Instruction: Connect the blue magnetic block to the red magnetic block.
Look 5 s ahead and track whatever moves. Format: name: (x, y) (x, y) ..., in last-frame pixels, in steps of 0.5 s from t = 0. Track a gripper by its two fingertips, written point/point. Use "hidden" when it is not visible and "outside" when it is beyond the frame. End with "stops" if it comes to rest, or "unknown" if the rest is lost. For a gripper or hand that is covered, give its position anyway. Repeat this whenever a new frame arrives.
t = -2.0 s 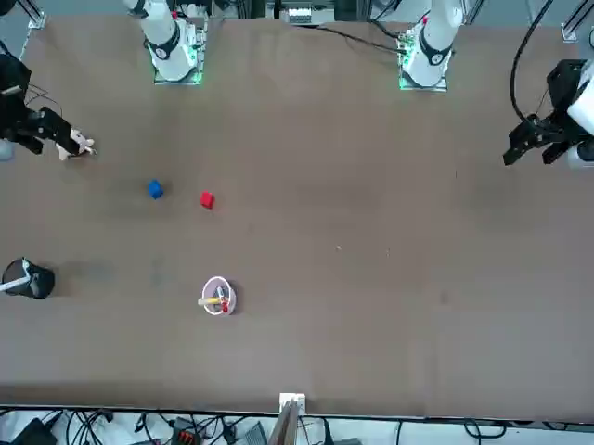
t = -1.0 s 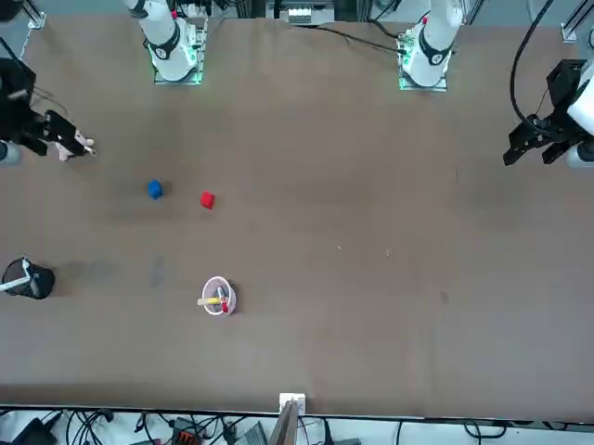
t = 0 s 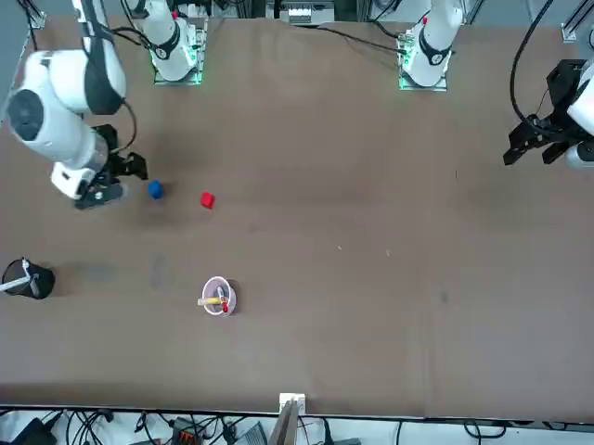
blue magnetic block: (155, 189) (155, 189) (155, 189) (155, 189) (155, 189) (155, 191) (154, 197) (155, 206) (160, 208) stops
left gripper: (146, 178)/(119, 182) (164, 170)/(146, 179) (163, 175)/(147, 184) (162, 181)/(149, 190) (162, 184)/(149, 193) (162, 186)/(149, 194) (161, 194)/(147, 198) (162, 205)/(148, 204) (169, 209)/(154, 205) (173, 208)/(156, 203) (184, 195)/(160, 191)

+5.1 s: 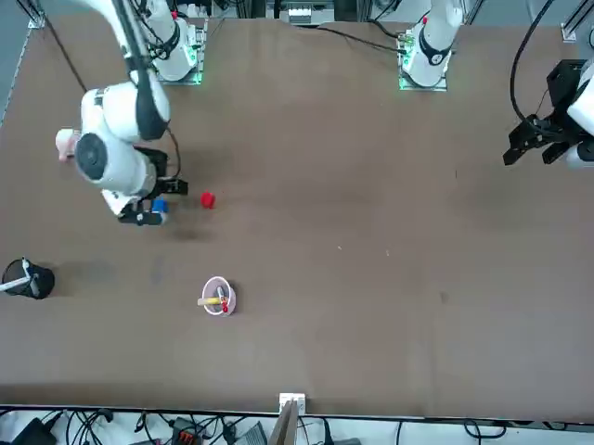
red magnetic block: (207, 200) (207, 200) (207, 200) (207, 200) (207, 200) (207, 201) (202, 204) (189, 213) (181, 216) (176, 214) (175, 211)
left gripper: (187, 192)/(161, 187) (202, 195)/(179, 187) (218, 197)/(197, 186) (218, 199)/(197, 188) (219, 203)/(199, 192) (217, 205)/(200, 195) (210, 210)/(197, 198) (195, 223)/(187, 206) (183, 228)/(183, 208) (178, 226)/(180, 206) (176, 222)/(179, 204)

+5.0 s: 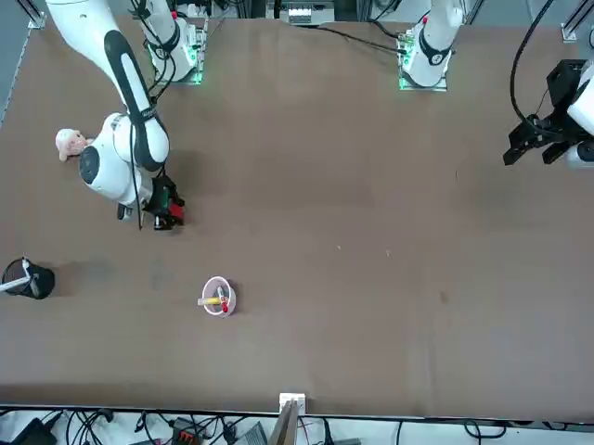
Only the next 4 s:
left gripper: (176, 222)/(179, 204) (174, 219)/(177, 200) (172, 218)/(175, 199) (170, 223)/(175, 199) (170, 228)/(173, 196) (160, 220)/(155, 189) (121, 207)/(101, 183) (87, 193)/(56, 183) (79, 167)/(42, 165)

